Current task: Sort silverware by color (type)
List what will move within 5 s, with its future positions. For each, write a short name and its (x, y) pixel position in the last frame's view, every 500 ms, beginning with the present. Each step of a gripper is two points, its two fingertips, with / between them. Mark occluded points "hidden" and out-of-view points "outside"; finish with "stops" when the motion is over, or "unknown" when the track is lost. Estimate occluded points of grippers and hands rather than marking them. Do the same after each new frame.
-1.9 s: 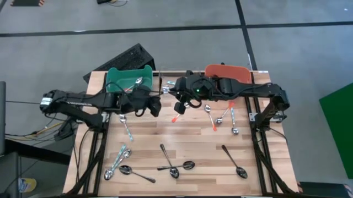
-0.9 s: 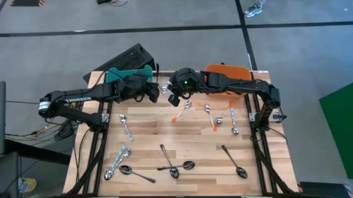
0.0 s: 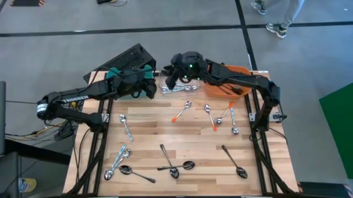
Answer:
black spoon: (154, 78) (155, 78) (156, 78) (157, 78) (157, 78) (157, 79) (169, 75) (183, 71) (198, 67) (213, 76) (228, 84)
robot's left gripper: (155, 79)/(155, 79) (157, 82)/(157, 82) (158, 82)/(158, 82) (158, 81)/(158, 81) (158, 81)/(158, 81) (158, 82)/(158, 82) (158, 83)/(158, 83) (158, 83)/(158, 83) (154, 82)/(157, 85) (149, 83)/(152, 86) (149, 83)/(151, 85)
robot's right gripper: (161, 72)/(163, 68) (158, 73)/(160, 70) (158, 71)/(160, 68) (158, 71)/(160, 68) (160, 71)/(162, 68) (158, 67)/(161, 65) (156, 66)/(158, 64) (158, 65)/(158, 65) (186, 60)/(186, 59) (212, 67)/(212, 66) (219, 77)/(219, 77)

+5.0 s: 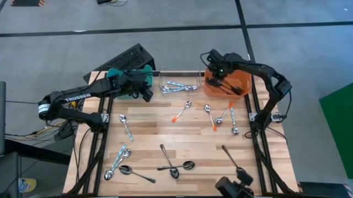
blue-handled spoon: (234, 123) (234, 123) (234, 123) (234, 123) (234, 123) (234, 123) (234, 123) (234, 123) (233, 123) (233, 123) (225, 104)
robot's right gripper: (219, 77)/(219, 77) (220, 77)/(222, 75) (219, 72)/(221, 70) (220, 87)/(223, 85) (228, 109)/(231, 108) (234, 119)/(237, 119) (233, 123)/(236, 122) (233, 125)/(236, 124) (233, 126)/(235, 125) (235, 125)/(235, 125) (229, 119)/(230, 119)

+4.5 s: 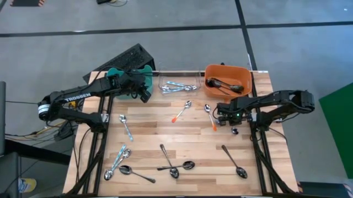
blue-handled spoon: (233, 123) (225, 104) (212, 86) (192, 69) (188, 78) (184, 88) (182, 93) stops
robot's left gripper: (146, 84)/(149, 86) (146, 84)/(149, 86) (147, 83)/(150, 85) (147, 82)/(150, 84) (147, 82)/(150, 84) (145, 82)/(148, 84) (143, 86)/(146, 88) (139, 110)/(141, 112) (139, 133)/(140, 137) (134, 150)/(134, 156) (136, 164)/(134, 171)
robot's right gripper: (235, 125)/(235, 125) (229, 119)/(230, 119) (211, 82)/(211, 82) (191, 71)/(191, 71) (185, 79)/(185, 79) (183, 85)/(183, 84) (186, 79)/(186, 77) (190, 66)/(191, 65) (196, 70)/(197, 69) (196, 83)/(197, 81) (193, 91)/(194, 89)

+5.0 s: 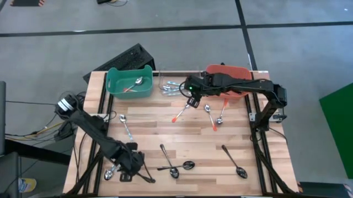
black spoon: (135, 173) (136, 172) (138, 171) (139, 171) (141, 170) (147, 155) (153, 136) (163, 113) (168, 96) (167, 88) (165, 84)
robot's left gripper: (136, 164)/(134, 171) (136, 171)/(135, 177) (139, 168)/(138, 174) (140, 168)/(140, 171) (141, 170)/(141, 170) (140, 168)/(140, 168) (153, 139)/(153, 139) (165, 112)/(165, 112) (169, 95)/(169, 95) (167, 89)/(167, 89) (165, 83)/(165, 83)
robot's right gripper: (193, 91)/(194, 89) (193, 91)/(194, 89) (193, 92)/(194, 90) (193, 93)/(194, 91) (193, 94)/(194, 92) (192, 96)/(193, 94) (195, 101)/(196, 99) (203, 101)/(203, 99) (200, 105)/(201, 102) (197, 103)/(198, 101) (196, 101)/(197, 99)

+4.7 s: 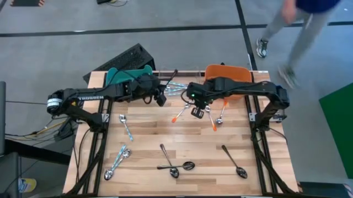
robot's right gripper: (196, 104)/(197, 102) (196, 99)/(197, 97) (196, 96)/(196, 94) (196, 96)/(197, 94) (195, 95)/(196, 93) (194, 97)/(195, 95) (194, 98)/(195, 96) (194, 99)/(195, 98) (178, 86)/(179, 85) (174, 75)/(176, 74) (173, 75)/(175, 75)

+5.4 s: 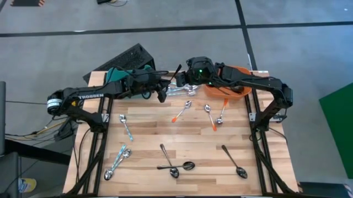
robot's right gripper: (174, 77)/(176, 77) (174, 74)/(176, 74) (175, 75)/(177, 75) (174, 79)/(175, 78) (173, 82)/(175, 81) (176, 77)/(178, 76) (175, 77)/(176, 76) (174, 73)/(176, 73) (174, 69)/(175, 69) (175, 69)/(175, 69) (178, 70)/(178, 70)

